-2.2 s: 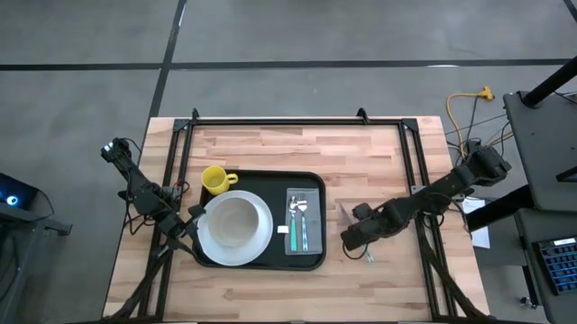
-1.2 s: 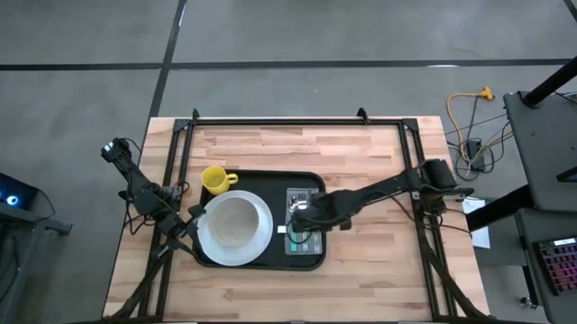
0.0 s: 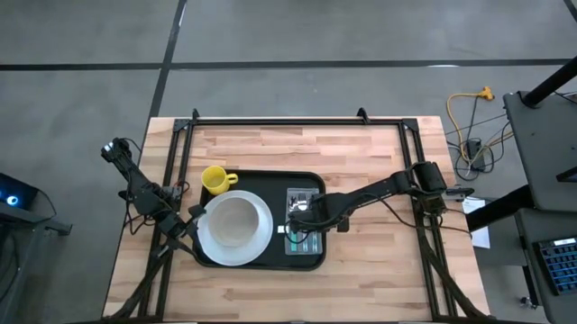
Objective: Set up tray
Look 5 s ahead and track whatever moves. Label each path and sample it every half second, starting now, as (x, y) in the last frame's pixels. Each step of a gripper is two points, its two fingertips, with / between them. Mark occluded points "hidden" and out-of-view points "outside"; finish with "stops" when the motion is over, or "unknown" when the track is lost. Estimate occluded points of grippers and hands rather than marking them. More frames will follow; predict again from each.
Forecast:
robot's right gripper: (314, 226)/(315, 226) (314, 227)/(314, 227) (313, 227)/(314, 227) (311, 226)/(315, 226) (311, 220)/(315, 220) (303, 221)/(307, 220) (303, 223)/(305, 220) (301, 238)/(300, 234) (319, 229)/(318, 224) (344, 225)/(342, 221) (359, 214)/(358, 210)

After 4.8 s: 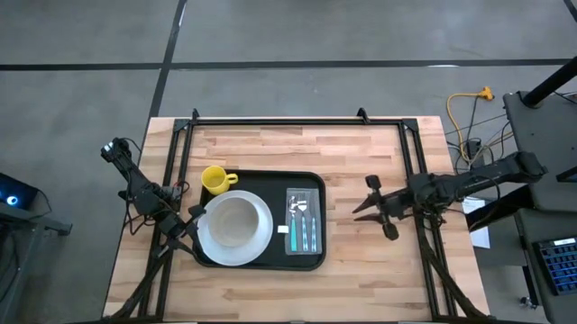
robot's right gripper: (353, 220)/(351, 215) (369, 210)/(368, 205) (372, 209)/(372, 204) (362, 213)/(361, 209) (360, 206)/(359, 202) stops

